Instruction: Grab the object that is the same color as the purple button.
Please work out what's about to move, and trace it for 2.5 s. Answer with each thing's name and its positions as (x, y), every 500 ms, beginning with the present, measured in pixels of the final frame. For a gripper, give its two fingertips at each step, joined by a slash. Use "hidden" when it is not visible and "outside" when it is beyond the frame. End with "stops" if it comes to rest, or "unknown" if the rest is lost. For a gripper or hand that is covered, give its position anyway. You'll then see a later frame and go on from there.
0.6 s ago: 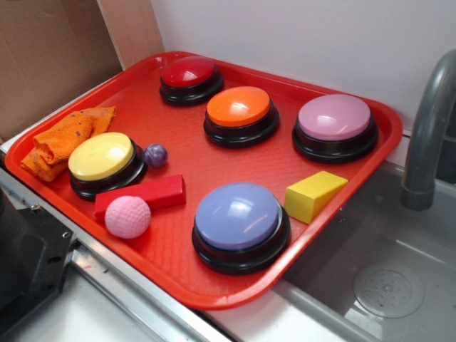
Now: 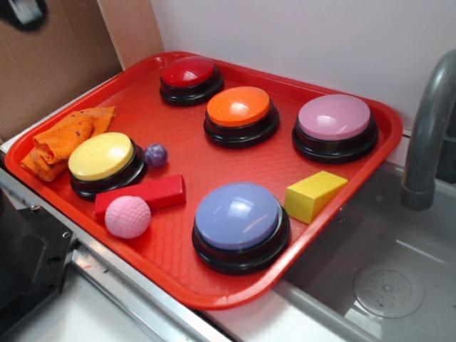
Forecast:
small purple marbled ball: (155, 155) (155, 155) hidden hidden (155, 155) (138, 114)
yellow button with black base: (107, 165) (107, 165) (107, 165) (107, 165) (107, 165) (97, 167)
robot's right gripper: (9, 5)/(41, 20) (91, 63)/(109, 93) (152, 119)/(159, 153) (167, 144)/(172, 169) (165, 147)/(170, 164) (142, 90)/(160, 106)

